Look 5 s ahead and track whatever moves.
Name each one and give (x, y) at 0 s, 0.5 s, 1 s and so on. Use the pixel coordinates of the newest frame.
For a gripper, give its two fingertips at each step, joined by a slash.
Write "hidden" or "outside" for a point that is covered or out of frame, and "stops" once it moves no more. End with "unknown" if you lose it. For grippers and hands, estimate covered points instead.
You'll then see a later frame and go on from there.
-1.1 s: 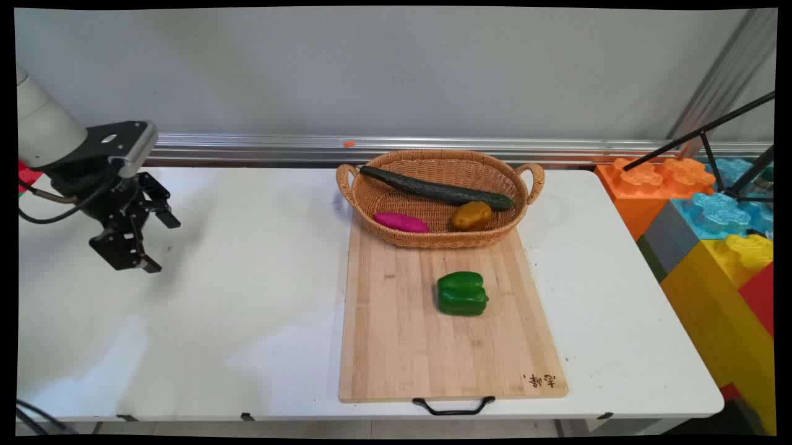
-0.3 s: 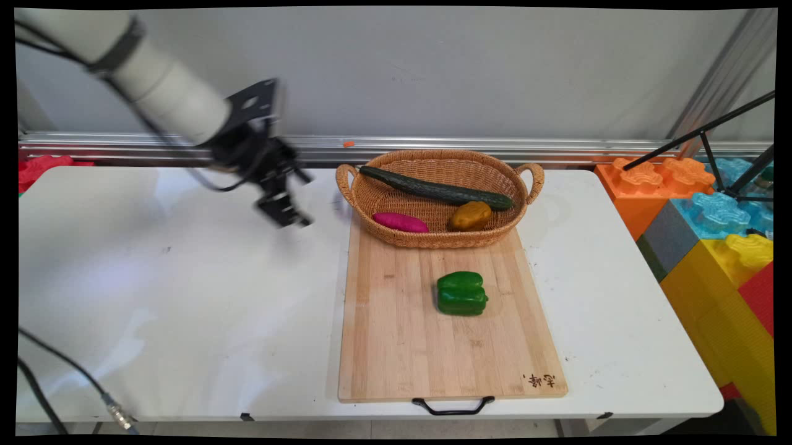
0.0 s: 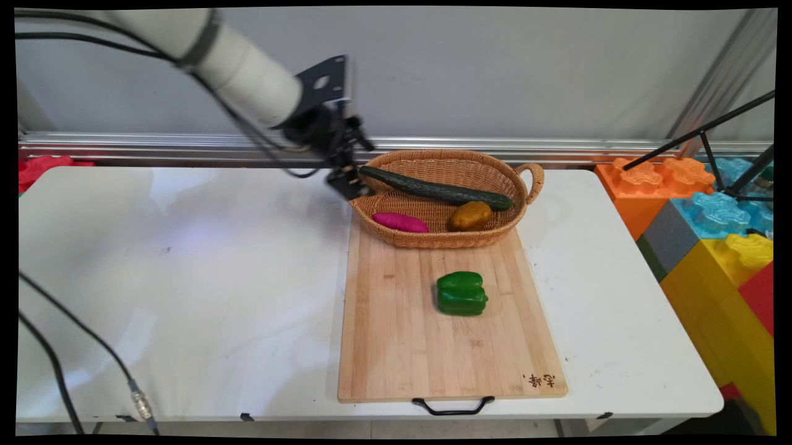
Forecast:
dark green cucumber: (438, 190) (438, 190) (438, 190) (438, 190) (442, 179) (447, 165) (450, 155) (441, 177) (432, 198) (424, 221) (417, 247)
black robot gripper: (370, 193)/(371, 147) (417, 180)/(420, 135) (413, 199)/(420, 162) (412, 206)/(421, 172) (415, 195)/(423, 164) (419, 180)/(425, 152) (421, 170)/(426, 144) (411, 191)/(418, 165) (402, 213)/(410, 187) (396, 237)/(404, 211) (398, 264)/(401, 238)

